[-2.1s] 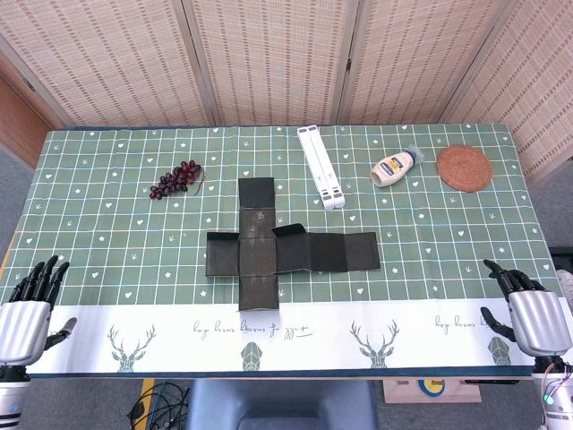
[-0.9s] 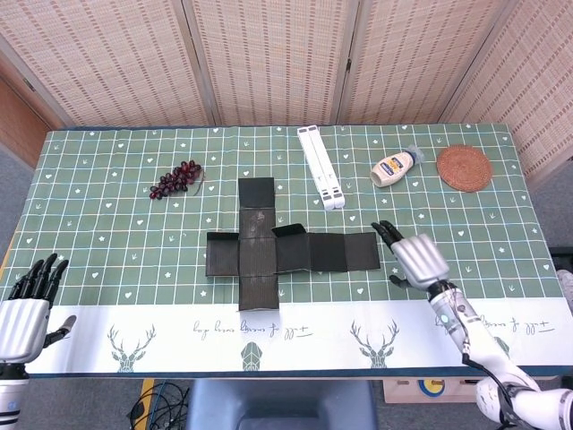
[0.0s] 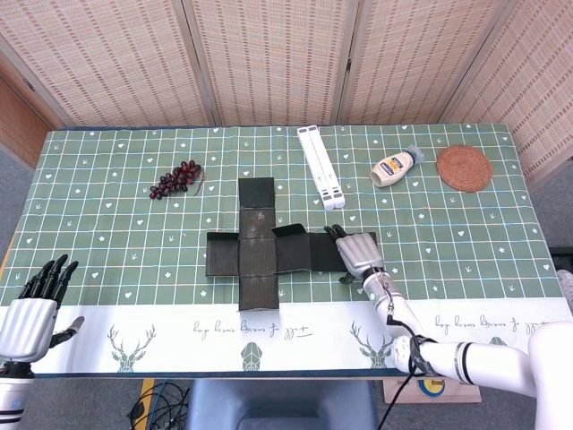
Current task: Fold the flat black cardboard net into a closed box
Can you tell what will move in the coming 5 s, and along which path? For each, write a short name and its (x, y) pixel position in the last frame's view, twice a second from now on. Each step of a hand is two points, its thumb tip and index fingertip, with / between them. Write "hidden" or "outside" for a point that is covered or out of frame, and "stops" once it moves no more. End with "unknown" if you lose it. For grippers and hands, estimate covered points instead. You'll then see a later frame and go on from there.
black cardboard box net: (278, 248) (278, 248) (278, 248) (277, 249) (274, 253) (272, 254) (270, 255) (270, 259) (269, 266) (264, 271) (259, 277)
left robot hand: (82, 318)/(77, 262) (81, 318)/(77, 262) (82, 315)/(78, 260) (105, 290)/(107, 245) (150, 258)/(163, 217) (175, 257)/(194, 210) (187, 266)/(210, 216) (205, 275)/(223, 220) (216, 288)/(227, 225) (222, 300)/(231, 236) (228, 310)/(237, 249)
right robot hand: (340, 279)/(324, 228) (326, 278)/(312, 227) (324, 274)/(310, 228) (323, 274)/(308, 229) (321, 275)/(305, 231) (318, 276)/(300, 231) (314, 276)/(295, 231) (311, 277)/(290, 233) (305, 274)/(277, 236) (291, 276)/(263, 245) (279, 281)/(251, 255)

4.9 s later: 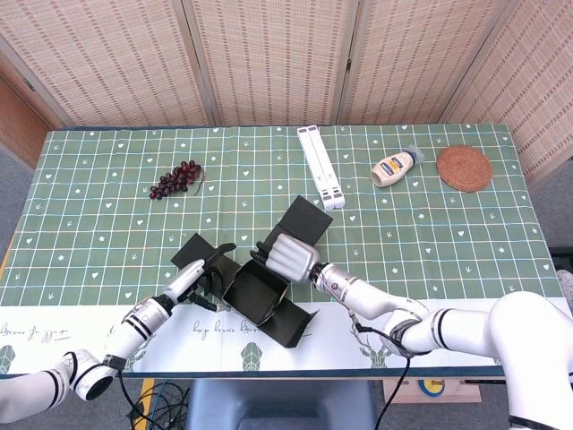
black cardboard box net: (260, 276) (257, 280) (252, 281) (248, 283) (248, 284) (248, 281) (235, 267) (219, 244) (213, 230) (211, 228) (211, 233)
left robot hand: (227, 308)/(235, 246) (230, 318)/(241, 259) (232, 325)/(245, 267) (234, 329)/(237, 274) (235, 329)/(234, 279) (232, 327)/(228, 277) (216, 314)/(211, 264) (200, 293)/(192, 243) (196, 277)/(188, 229) (195, 276)/(187, 228) (196, 282)/(189, 232)
right robot hand: (280, 279)/(252, 254) (276, 286)/(247, 263) (271, 286)/(245, 262) (266, 288)/(234, 266) (264, 288)/(228, 266) (269, 288)/(229, 262) (303, 272)/(260, 234) (319, 271)/(286, 225) (300, 274)/(275, 222) (290, 270)/(267, 216) (288, 268)/(266, 209)

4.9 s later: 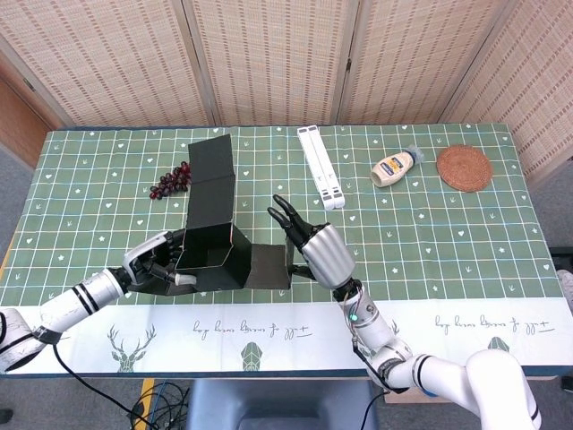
black cardboard box net: (211, 232) (212, 237) (215, 239) (219, 245) (225, 253) (232, 258) (233, 258) (234, 258) (237, 259) (239, 260) (241, 260)
left robot hand: (195, 280)/(188, 231) (200, 287)/(192, 236) (203, 291)/(195, 239) (208, 297)/(201, 246) (214, 304)/(213, 254) (223, 309)/(224, 259) (225, 308)/(226, 258) (225, 309)/(227, 258) (225, 309)/(229, 258) stops
right robot hand: (289, 269)/(268, 210) (283, 266)/(258, 209) (269, 271)/(241, 224) (264, 281)/(228, 247) (261, 290)/(226, 264) (261, 295)/(226, 274) (261, 296)/(229, 279) (264, 297)/(232, 281) (266, 300)/(239, 284) (268, 301)/(245, 289) (269, 301)/(253, 292)

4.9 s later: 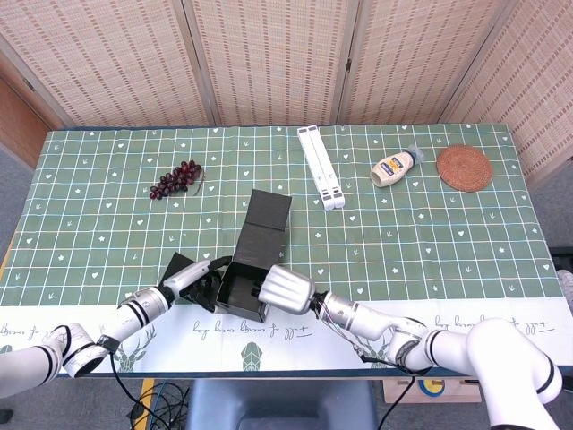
black cardboard box net: (240, 261) (247, 258) (248, 258) (247, 258) (242, 259) (237, 260) (234, 261) (237, 247) (251, 217) (257, 206) (251, 213)
left robot hand: (226, 311)/(232, 260) (228, 309)/(237, 258) (219, 305)/(228, 246) (209, 303)/(217, 241) (204, 302)/(211, 238) (202, 301)/(208, 237) (199, 299)/(204, 235) (190, 289)/(189, 223) (165, 266)/(147, 202) (167, 253)/(142, 190) (179, 259)/(162, 189)
right robot hand: (268, 302)/(252, 292) (275, 298)/(260, 289) (294, 286)/(265, 263) (307, 301)/(280, 256) (290, 317)/(281, 259) (271, 316)/(273, 258) (262, 311)/(270, 255) (260, 295)/(271, 244) (273, 271)/(293, 223) (281, 263)/(307, 215) (273, 271)/(298, 221)

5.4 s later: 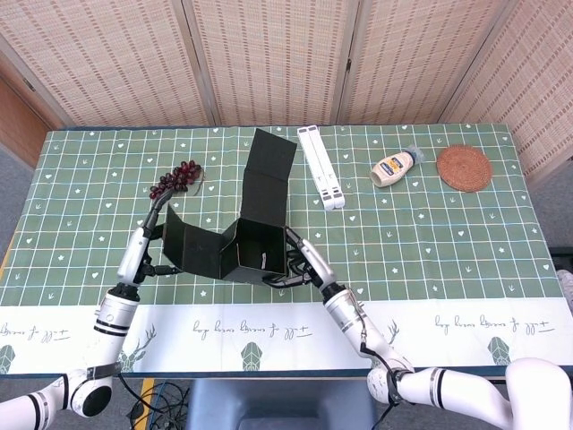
black cardboard box net: (246, 221) (248, 226) (249, 231) (254, 234) (257, 239) (258, 243) (259, 245) (258, 248) stops
left robot hand: (184, 269)/(173, 189) (198, 265)/(178, 188) (214, 268)/(203, 201) (227, 275)/(234, 227) (230, 284)/(242, 242) (232, 291)/(249, 251) (235, 294)/(253, 258) (235, 296)/(250, 263) (236, 298)/(251, 268) stops
right robot hand: (263, 280)/(286, 228) (258, 286)/(278, 235) (259, 291)/(276, 241) (264, 293)/(279, 244) (269, 295)/(282, 247) (272, 298)/(283, 250) (273, 302)/(283, 253) (273, 304)/(282, 255) (272, 308)/(280, 259) stops

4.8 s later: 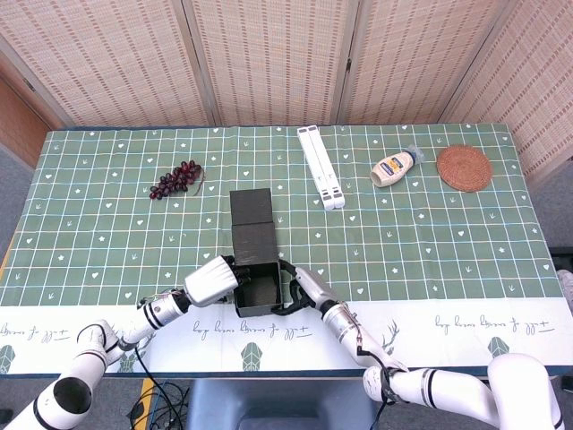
black cardboard box net: (256, 254) (261, 250) (263, 244) (257, 240) (256, 242) (257, 242) (257, 242) (257, 242) (257, 239) (258, 238) (253, 236)
left robot hand: (236, 299)/(251, 271) (232, 294)/(248, 263) (225, 288)/(246, 251) (215, 287)/(231, 238) (204, 290)/(213, 231) (211, 301)/(212, 232) (220, 304)/(221, 244) (235, 303)/(235, 246) (243, 301)/(235, 247) (243, 298)/(237, 251) (231, 300)/(230, 250)
right robot hand: (271, 310)/(279, 261) (275, 306)/(284, 258) (277, 302)/(287, 253) (271, 298)/(281, 248) (277, 302)/(284, 244) (302, 286)/(309, 220) (325, 263)/(339, 193) (331, 262)/(346, 193) (337, 262)/(352, 195) (337, 266)/(352, 202) (328, 261)/(342, 202)

